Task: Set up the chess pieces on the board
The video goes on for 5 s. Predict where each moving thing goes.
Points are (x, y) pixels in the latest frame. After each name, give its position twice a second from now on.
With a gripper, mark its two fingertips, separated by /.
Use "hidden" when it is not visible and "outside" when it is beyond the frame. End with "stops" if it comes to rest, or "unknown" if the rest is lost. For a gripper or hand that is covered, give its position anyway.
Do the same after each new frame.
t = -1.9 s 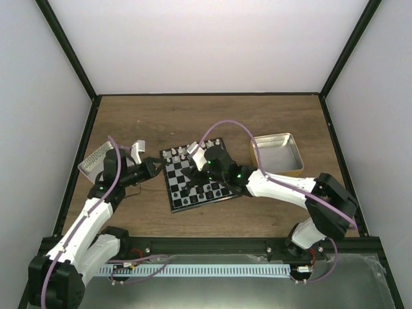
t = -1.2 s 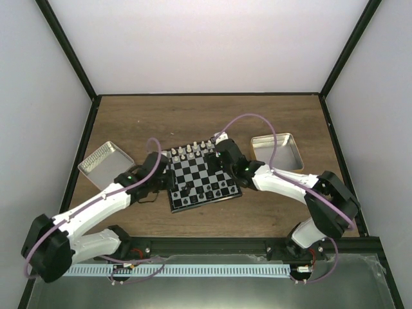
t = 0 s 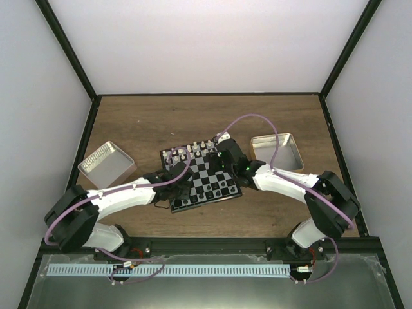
black chess pawn: hidden hidden (186, 188) (186, 188) (186, 188) (185, 186) hidden hidden hidden hidden (187, 169)
robot's left gripper: (183, 190)/(186, 190) (181, 189)/(185, 189) (170, 172)/(176, 171) (161, 176)/(167, 174) (163, 175)/(169, 173) (162, 175)/(168, 172) (161, 175)/(168, 173) (161, 176)/(169, 172) (161, 176)/(169, 172) (162, 175)/(171, 171) (175, 172)/(183, 166)
robot's right gripper: (207, 154)/(219, 151) (207, 155)/(219, 152) (195, 167)/(204, 162) (186, 186)/(193, 180) (187, 187)/(191, 182) (188, 182)/(190, 180) (189, 182)/(192, 178) (191, 178)/(193, 176) (193, 177)/(194, 176) (193, 177)/(195, 176) (190, 169)/(191, 168)

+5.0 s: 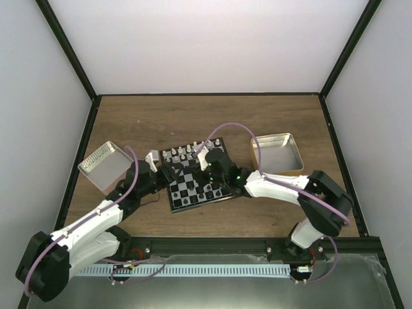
robot's left gripper: (176, 171)/(183, 165) (180, 164)/(182, 162) (181, 164)/(183, 163) (178, 163)/(178, 163) (187, 175)/(188, 175) (190, 188)/(191, 188) (191, 190)/(192, 190) (192, 184)/(193, 185) (193, 188)/(194, 188) (191, 189)/(194, 189) (189, 189)/(195, 190)
robot's right gripper: (189, 169)/(191, 168) (184, 168)/(185, 166) (183, 168)/(185, 167) (192, 164)/(200, 160) (225, 154)/(236, 155) (230, 154)/(242, 156) (229, 154)/(241, 156) (228, 156)/(240, 158) stops

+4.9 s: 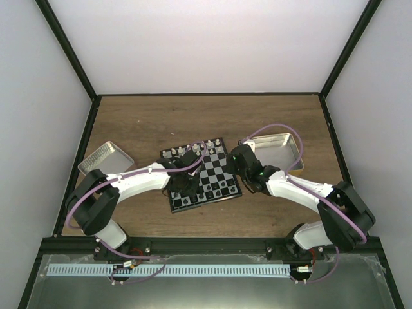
robot's left gripper: (189, 189)/(194, 190) (186, 180)/(195, 183) (188, 179)/(197, 181) (190, 181)/(196, 182) (191, 176)/(196, 177) (193, 164)/(197, 166) (199, 160)/(202, 164) (199, 162)/(202, 166) (185, 153)/(199, 163) (145, 145)/(166, 148) (138, 147)/(159, 149)
robot's right gripper: (227, 158)/(238, 160) (225, 158)/(237, 160) (225, 158)/(236, 160) (225, 158)/(236, 160) (219, 161)/(230, 161) (204, 154)/(212, 149) (202, 158)/(205, 153) (199, 161)/(200, 160) (200, 154)/(201, 154) (223, 161)/(225, 161) (227, 178)/(228, 178)

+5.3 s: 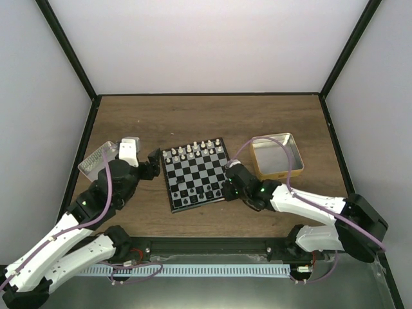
black chess pawn: (180, 181) (180, 181) (180, 181) (180, 181) hidden hidden hidden hidden hidden hidden (196, 162)
robot's left gripper: (138, 148)/(160, 149) (139, 148)/(161, 150) (140, 148)/(162, 150) (141, 148)/(163, 150) (148, 156)/(170, 156) (168, 174)/(177, 173) (177, 177)/(186, 179) (176, 181)/(183, 183) (178, 181)/(184, 183) (181, 180)/(184, 180) (192, 165)/(195, 166)
robot's right gripper: (224, 185)/(225, 185) (225, 189)/(226, 189) (223, 189)/(225, 188) (222, 188)/(227, 187) (212, 176)/(222, 174) (200, 175)/(209, 172) (203, 174)/(212, 172) (204, 174)/(214, 172) (205, 174)/(214, 172) (209, 169)/(218, 167) (204, 162)/(211, 158)

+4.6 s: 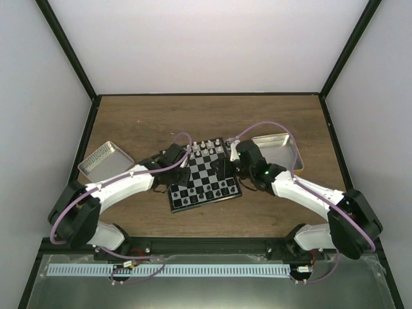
black chess pawn: hidden (196, 162) (198, 160) (197, 160) (196, 159) (195, 156) (183, 171) hidden hidden hidden hidden
robot's left gripper: (184, 175)/(187, 176) (194, 161)/(196, 163) (196, 159)/(198, 161) (196, 160)/(198, 162) (194, 161)/(197, 163) (167, 149)/(182, 154) (127, 144)/(147, 141) (120, 147)/(142, 141) stops
robot's right gripper: (210, 165)/(218, 163) (203, 162)/(209, 158) (199, 156)/(202, 152) (196, 157)/(198, 155) (195, 159)/(195, 159) (196, 152)/(197, 151) (180, 174)/(181, 173) (175, 203)/(176, 201) (174, 201)/(175, 199) (174, 202)/(175, 200) (167, 199)/(172, 193)

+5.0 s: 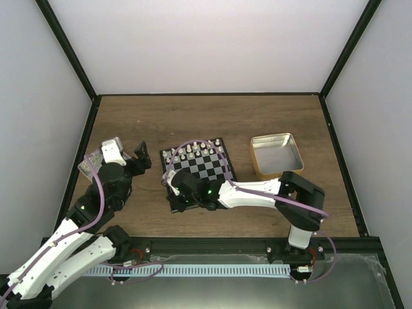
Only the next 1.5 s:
robot's left gripper: (122, 148)/(145, 142) (122, 152)/(147, 146) (108, 155)/(133, 150) (84, 151)/(110, 149)
robot's right gripper: (167, 199)/(172, 193) (178, 180)/(185, 174) (227, 156)/(248, 152) (273, 147)/(302, 146)

